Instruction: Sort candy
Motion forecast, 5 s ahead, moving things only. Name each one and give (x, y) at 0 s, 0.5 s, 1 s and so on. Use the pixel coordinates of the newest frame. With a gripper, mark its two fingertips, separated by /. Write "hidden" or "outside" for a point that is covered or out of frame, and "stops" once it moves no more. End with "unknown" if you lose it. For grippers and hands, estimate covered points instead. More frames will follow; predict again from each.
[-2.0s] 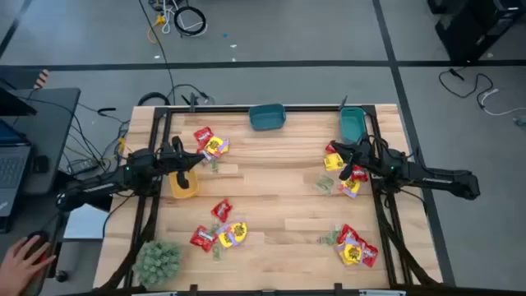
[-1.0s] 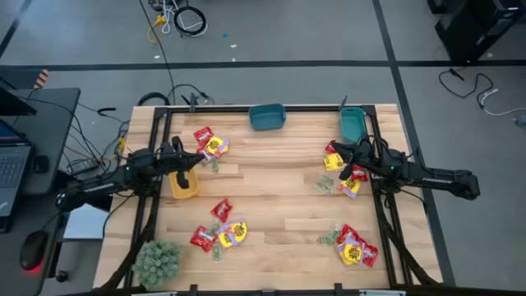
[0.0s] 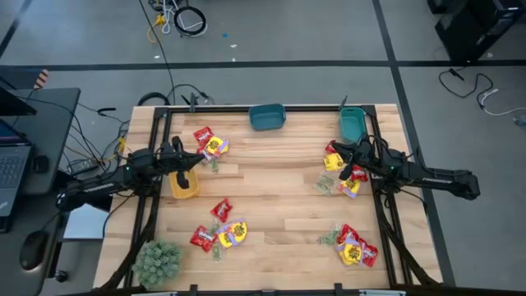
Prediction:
robot's left gripper: (205, 156)/(205, 157) (205, 156)/(205, 157) (202, 153)/(202, 153) (204, 156)/(204, 156) (205, 160)/(205, 160) (206, 162)/(206, 162) (207, 164)/(207, 165) (205, 162)/(205, 162) (207, 168)/(207, 168) stops
robot's right gripper: (331, 144)/(331, 144) (333, 142)/(333, 142) (334, 140)/(334, 140) (325, 152)/(326, 151) (327, 163)/(329, 158) (324, 159)/(327, 150) (324, 160)/(325, 157) (309, 149)/(309, 149) (315, 158)/(315, 152) (318, 157)/(318, 149) (321, 162)/(320, 156)

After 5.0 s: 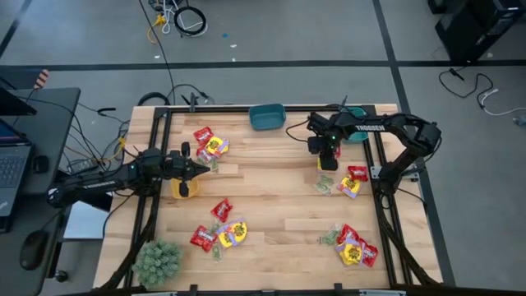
yellow candy packet: (327, 162) (321, 162) (295, 164) (294, 163) (294, 162) (294, 163) (293, 164) (291, 168) (288, 173) stops
robot's right gripper: (321, 162)/(320, 156) (312, 158)/(312, 158) (278, 128)/(278, 128) (291, 159)/(296, 152) (291, 164)/(300, 151) (291, 166)/(302, 153) (291, 169)/(299, 157) (294, 166)/(295, 165) (288, 165)/(290, 162) (284, 169)/(287, 162) (283, 164)/(283, 164)

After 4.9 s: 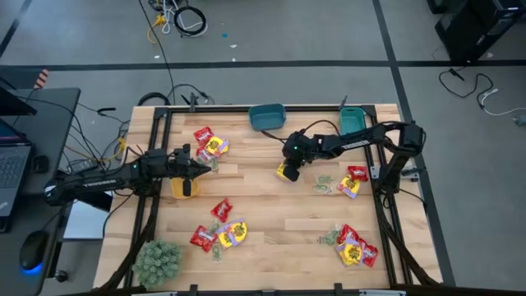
yellow candy packet: (287, 171) (280, 168) (276, 167) (276, 167) (275, 164) (268, 146) (268, 128) (269, 109) (269, 114) (270, 121) (273, 125)
robot's right gripper: (284, 164)/(285, 164) (269, 146)/(269, 146) (277, 153)/(277, 150) (274, 175)/(278, 160) (275, 171)/(278, 161) (266, 140)/(266, 139) (271, 111)/(272, 110) (271, 112)/(272, 111) (271, 116)/(274, 113) (277, 119)/(279, 116) (283, 132)/(283, 131)

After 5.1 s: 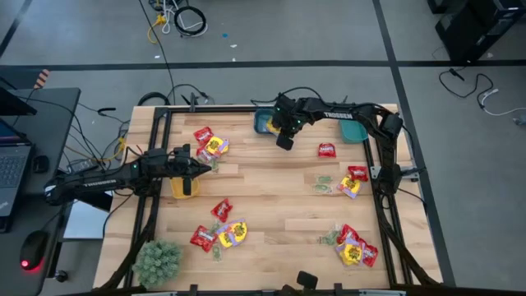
yellow candy packet: (214, 146) (214, 146) (214, 146) (214, 146) (214, 146) hidden hidden (236, 168) (245, 172) (249, 173) (250, 166)
robot's left gripper: (211, 169)/(211, 169) (211, 165)/(211, 165) (215, 160)/(216, 163) (217, 151)/(222, 161) (213, 147)/(220, 156) (218, 151)/(218, 151) (226, 157)/(226, 157) (238, 171)/(238, 171) (241, 171)/(241, 171) (244, 171)/(244, 171) (244, 168)/(244, 173)
robot's right gripper: (282, 136)/(282, 136) (276, 136)/(277, 134) (274, 143)/(276, 136) (277, 150)/(279, 140) (276, 149)/(278, 140) (276, 149)/(278, 140) (269, 153)/(271, 143) (256, 167)/(256, 157) (254, 176)/(253, 168) (254, 178)/(253, 173) (254, 163)/(254, 163)

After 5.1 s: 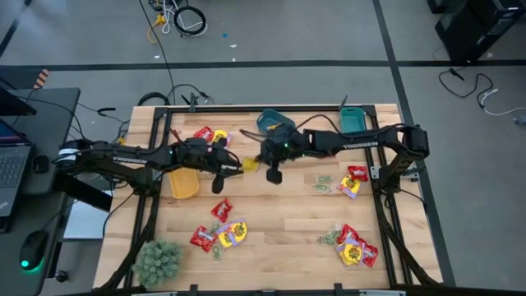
yellow candy packet: (250, 164) (265, 118) (267, 120) (268, 122) (269, 125) stops
yellow candy packet: (221, 139) (221, 139) (221, 139) (221, 139) (221, 139) (221, 139) (221, 139) (223, 139) (230, 149) (236, 159) (240, 166)
robot's left gripper: (244, 166)/(244, 172) (237, 157)/(238, 164) (233, 152)/(233, 152) (231, 150)/(231, 150) (226, 143)/(228, 149) (222, 143)/(228, 150) (219, 133)/(228, 141) (225, 138)/(229, 142) (234, 147)/(234, 148) (242, 165)/(242, 166) (243, 168)/(243, 169)
robot's right gripper: (255, 158)/(255, 157) (270, 119)/(270, 119) (270, 119)/(270, 119) (272, 124)/(272, 123) (267, 123)/(272, 114) (263, 121)/(267, 112) (263, 122)/(267, 112) (262, 126)/(266, 116) (265, 143)/(266, 132) (262, 172)/(257, 161) (251, 172)/(248, 167)

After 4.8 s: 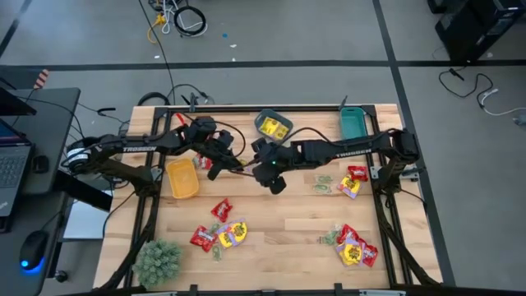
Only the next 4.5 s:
yellow candy packet: (240, 165) (241, 168) (241, 170) (244, 168) (247, 164) (261, 132) (263, 130) (266, 128) stops
robot's left gripper: (243, 168)/(243, 168) (243, 169)/(243, 169) (241, 173)/(241, 173) (241, 173)/(241, 173) (246, 161)/(244, 167) (237, 141)/(238, 151) (233, 143)/(235, 152) (233, 144)/(234, 153) (232, 147)/(233, 155) (232, 154)/(232, 159)
robot's right gripper: (254, 174)/(250, 165) (249, 167)/(249, 166) (250, 174)/(245, 167) (245, 178)/(245, 177) (249, 167)/(249, 167) (261, 135)/(261, 135) (275, 123)/(275, 122) (276, 133)/(277, 123) (279, 128)/(279, 128) (275, 136)/(275, 136)

